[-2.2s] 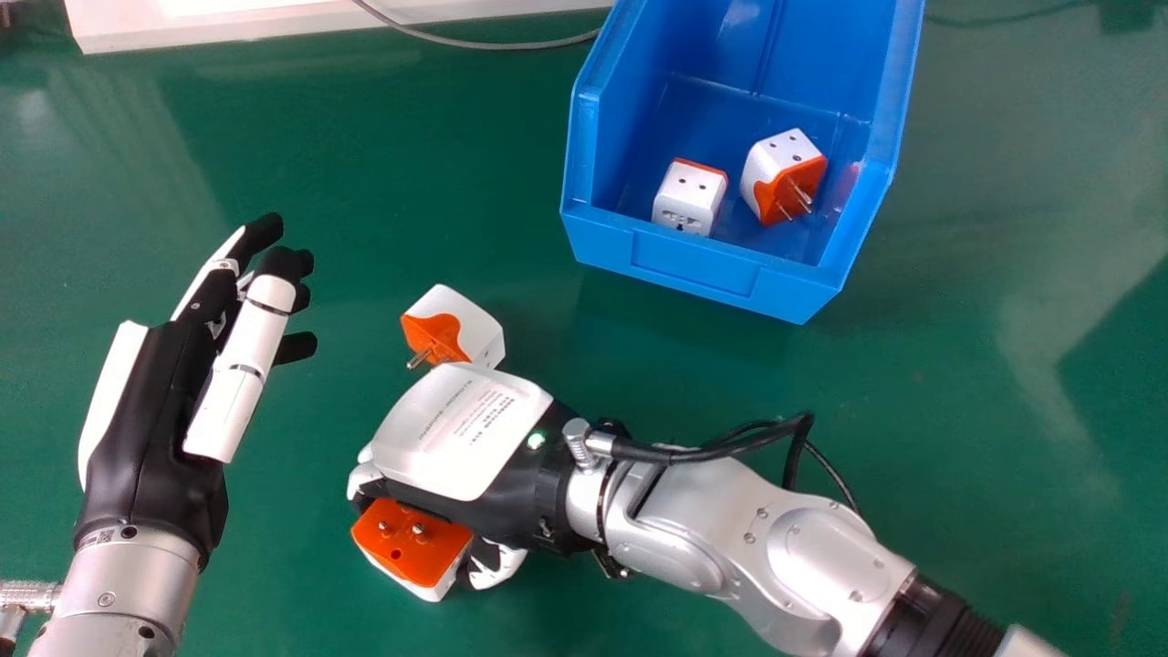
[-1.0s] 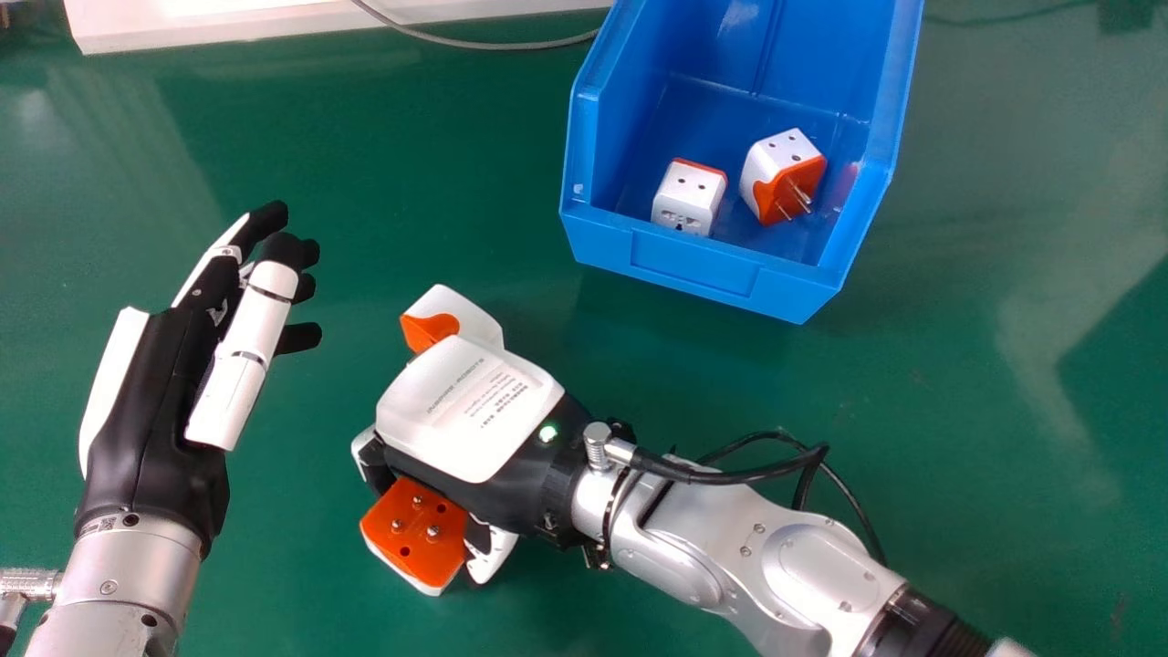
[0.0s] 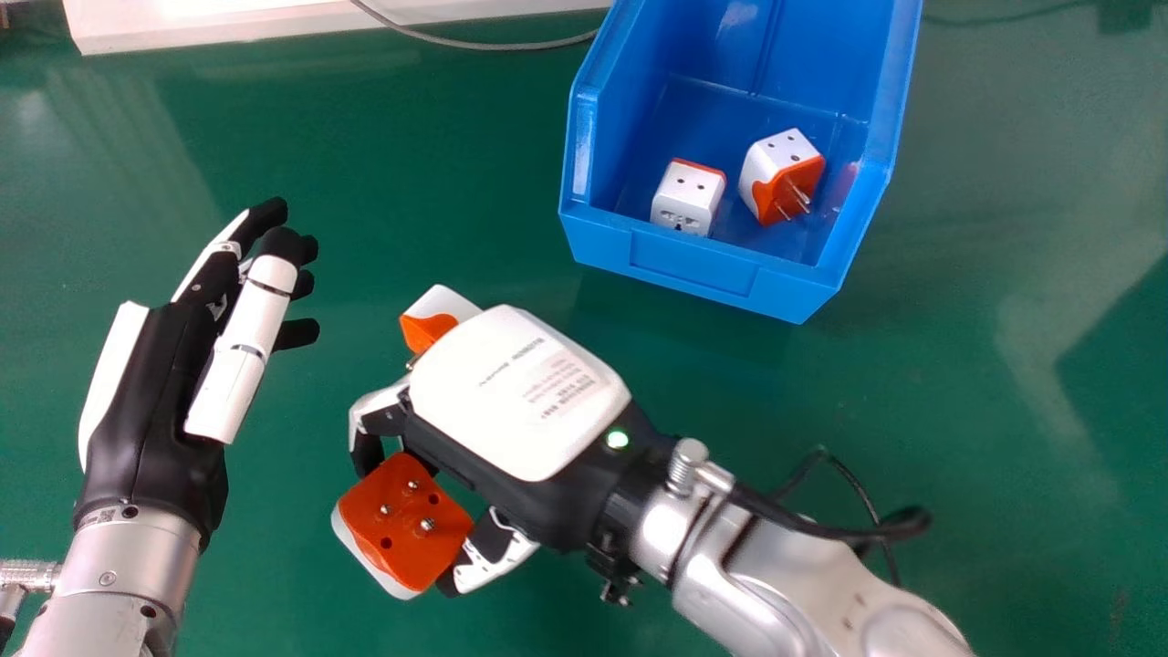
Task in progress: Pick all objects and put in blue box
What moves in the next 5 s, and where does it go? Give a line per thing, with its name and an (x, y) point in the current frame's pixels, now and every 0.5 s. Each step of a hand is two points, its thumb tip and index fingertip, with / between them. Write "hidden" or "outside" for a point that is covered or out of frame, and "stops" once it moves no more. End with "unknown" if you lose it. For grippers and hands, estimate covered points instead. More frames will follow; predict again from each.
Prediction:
white and orange plug adapter: (402, 526) (469, 464) (542, 325) (611, 139) (690, 38) (743, 69) (774, 95) (752, 110) (730, 126) (739, 100) (739, 102)
right robot hand: (443, 584)/(367, 471) (503, 533)/(444, 399) (569, 398)/(520, 256) (628, 217)/(589, 69) (697, 104)/(672, 0) (761, 133)/(739, 9) (790, 159)/(772, 40) (779, 151)/(763, 20) (768, 144)/(754, 0) (734, 141)/(721, 0) (683, 137)/(694, 0)

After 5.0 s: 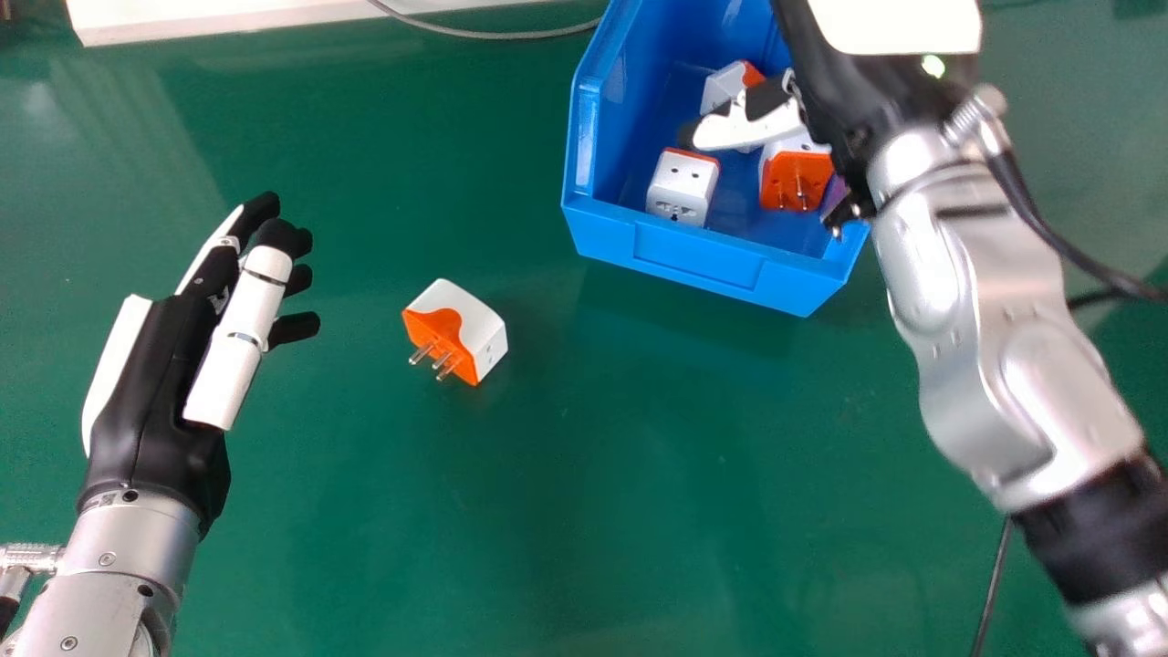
left robot hand: (279, 228)/(270, 201) (271, 232)/(262, 203) (269, 234)/(261, 206) (272, 235)/(261, 205) (275, 233)/(258, 206) (260, 235)/(248, 217) (262, 227)/(249, 210) (269, 229)/(254, 212) (276, 224)/(261, 208) (288, 223)/(274, 208) (292, 221)/(279, 206)
right robot hand: (683, 137)/(694, 0) (644, 297)/(711, 20) (592, 443)/(637, 127) (534, 531)/(499, 247) (488, 491)/(346, 257) (496, 410)/(324, 222) (499, 369)/(322, 234) (512, 372)/(361, 265) (524, 391)/(391, 301) (533, 389)/(396, 292) (531, 389)/(394, 290)

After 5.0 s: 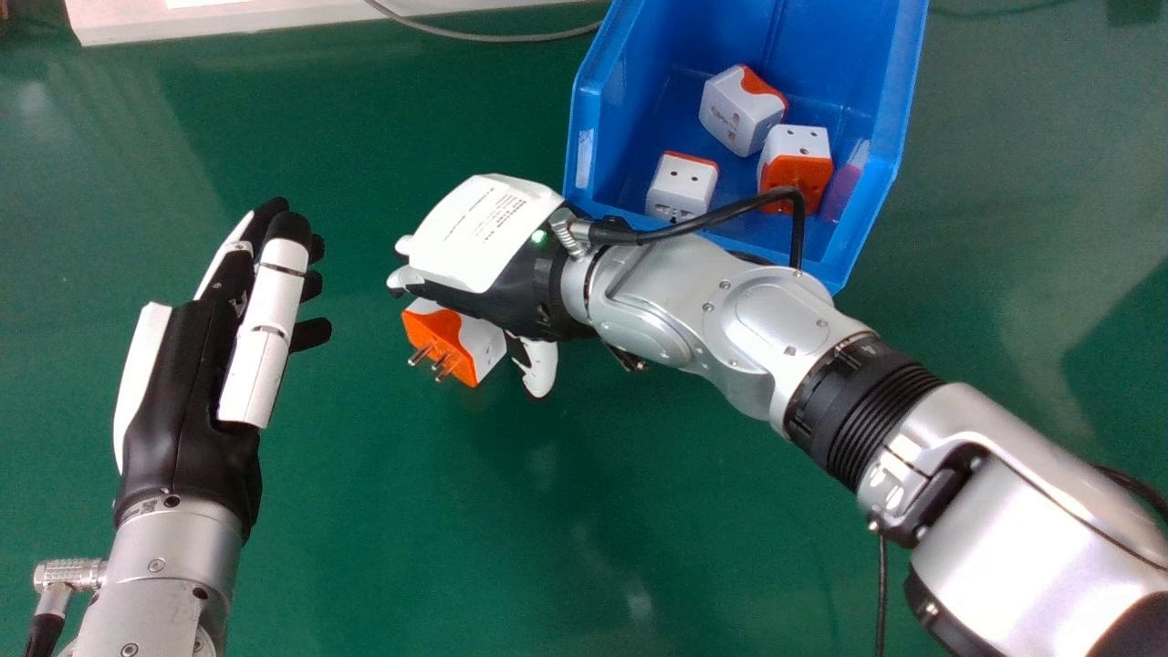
left robot hand: (292, 221)/(279, 206) (301, 222)/(288, 207) (308, 222)/(295, 208) (314, 221)/(300, 207) (318, 220)/(303, 205) (319, 219)/(303, 203) (319, 217)/(303, 201) (318, 219)/(301, 201) (317, 220)/(300, 202) (313, 222)/(294, 204) (298, 226)/(268, 209)
right robot hand: (531, 389)/(394, 290) (530, 385)/(403, 294) (528, 385)/(409, 297) (521, 393)/(402, 302) (508, 391)/(397, 301) (487, 375)/(393, 291) (471, 363)/(392, 285) (470, 369)/(402, 297) (470, 375)/(411, 308) (469, 379)/(407, 310) (468, 378)/(355, 275)

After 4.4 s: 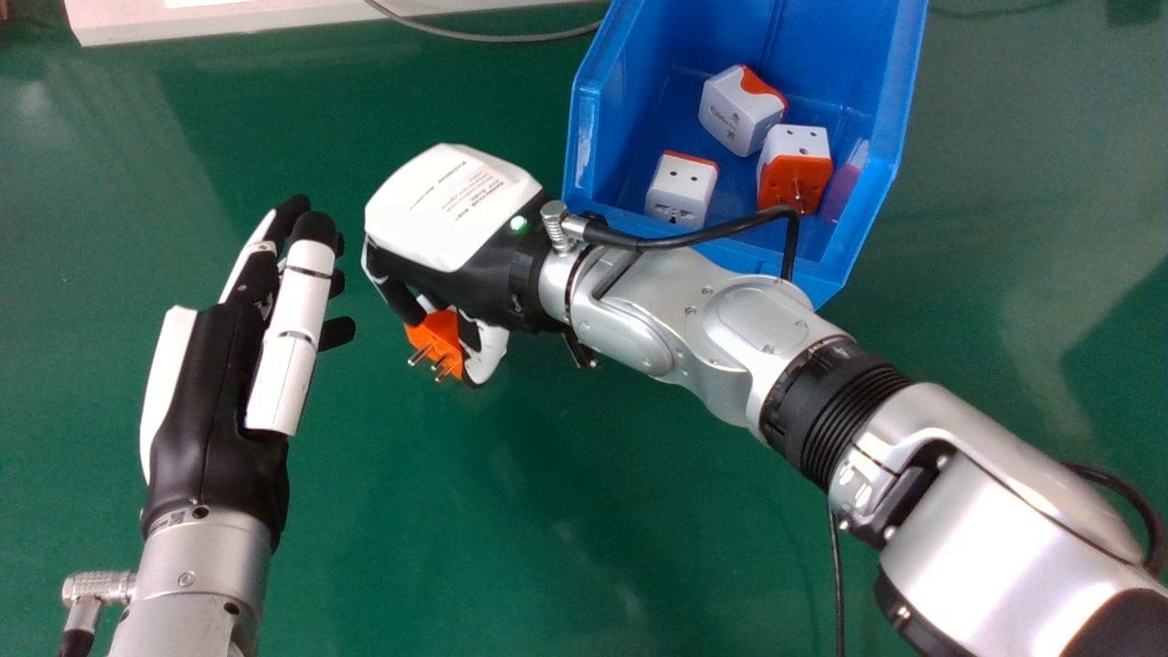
left robot hand: (316, 221)/(299, 203) (301, 225)/(274, 208) (286, 229)/(248, 213) (283, 228)/(246, 212) (281, 227)/(243, 212) (297, 233)/(257, 215) (311, 243)/(270, 223) (309, 258)/(267, 238) (318, 261)/(276, 240) (328, 265)/(286, 243) (337, 270)/(293, 247)
right robot hand: (469, 380)/(418, 318) (468, 378)/(366, 282) (467, 376)/(313, 246) (460, 369)/(296, 232) (452, 355)/(282, 212) (482, 378)/(317, 246) (511, 405)/(353, 286) (506, 411)/(352, 294) (508, 414)/(358, 303) (510, 416)/(365, 312) (511, 414)/(367, 318)

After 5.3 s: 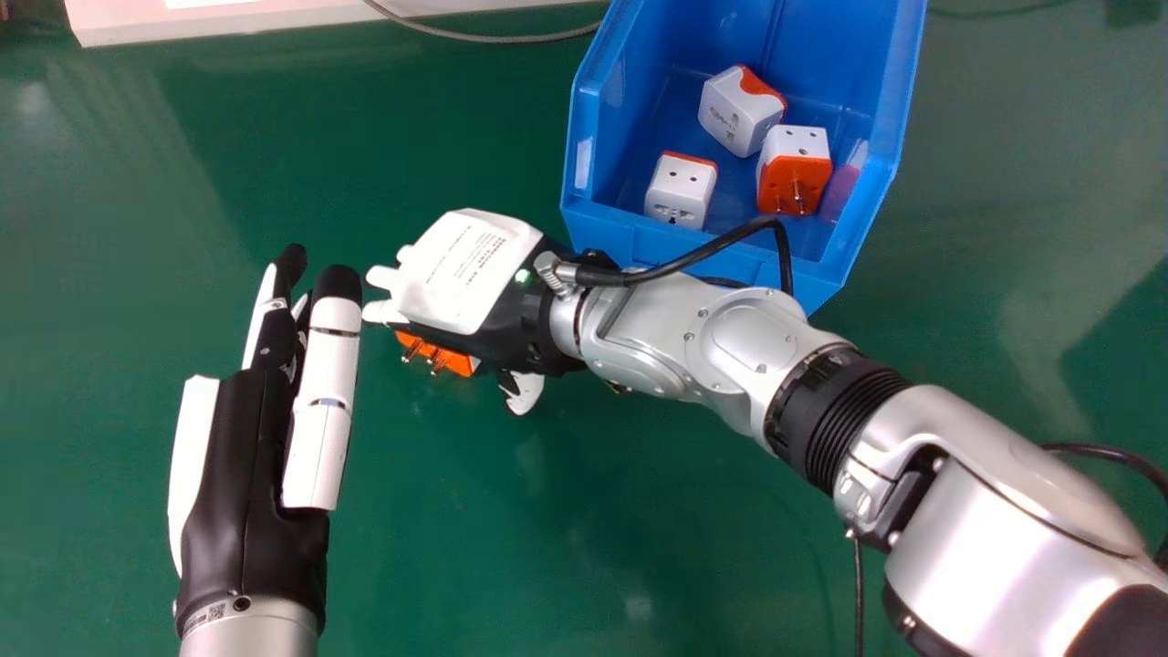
white and orange plug adapter: (440, 327) (440, 327) (442, 327) (461, 334) (491, 342) (505, 344) (493, 327) (466, 294) (460, 281) stops
left robot hand: (341, 276)/(296, 252) (352, 276)/(305, 254) (355, 279)/(309, 257) (353, 278)/(306, 257) (350, 277)/(304, 256) (349, 277)/(303, 256) (349, 277)/(301, 257) (335, 260)/(288, 240) (335, 257)/(286, 237) (327, 257)/(280, 240) (325, 255)/(278, 234)
right robot hand: (511, 407)/(365, 318) (504, 400)/(372, 308) (502, 396)/(379, 316) (492, 390)/(394, 327) (487, 386)/(412, 332) (496, 393)/(426, 337) (492, 388)/(432, 339) (479, 384)/(427, 328) (490, 375)/(438, 315) (477, 358)/(436, 282) (468, 353)/(426, 252)

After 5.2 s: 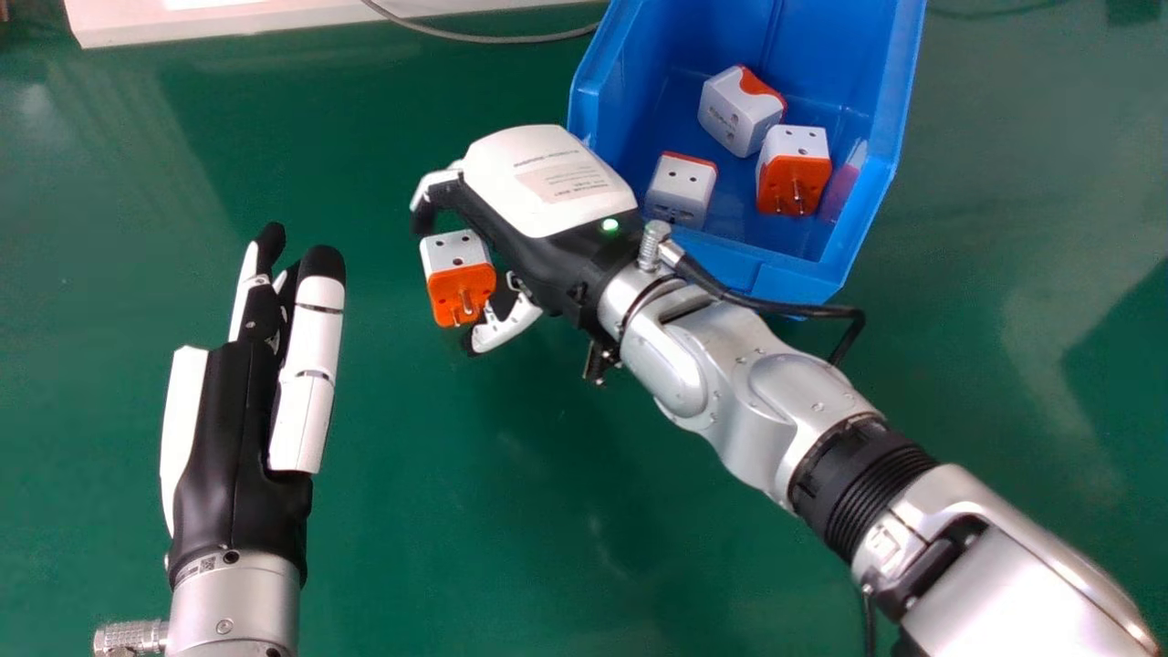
white and orange plug adapter: (460, 279) (460, 279) (460, 279) (460, 279) (460, 279) (460, 279) (463, 281) (476, 297) (502, 324) (517, 334) (520, 336)
left robot hand: (323, 254)/(276, 230) (336, 256)/(285, 230) (351, 257)/(298, 232) (362, 265)/(308, 241) (368, 285)/(312, 259) (374, 305)/(316, 277) (379, 311)/(319, 280) (382, 320)/(318, 287) (384, 328)/(315, 295) (382, 325)/(312, 289) (383, 319)/(314, 283)
right robot hand: (467, 345)/(420, 228) (485, 370)/(407, 168) (498, 390)/(412, 184) (503, 400)/(413, 200) (498, 395)/(409, 218) (493, 391)/(405, 235) (488, 387)/(404, 248) (484, 391)/(418, 284) (489, 397)/(449, 326) (499, 401)/(471, 341) (502, 403)/(476, 343)

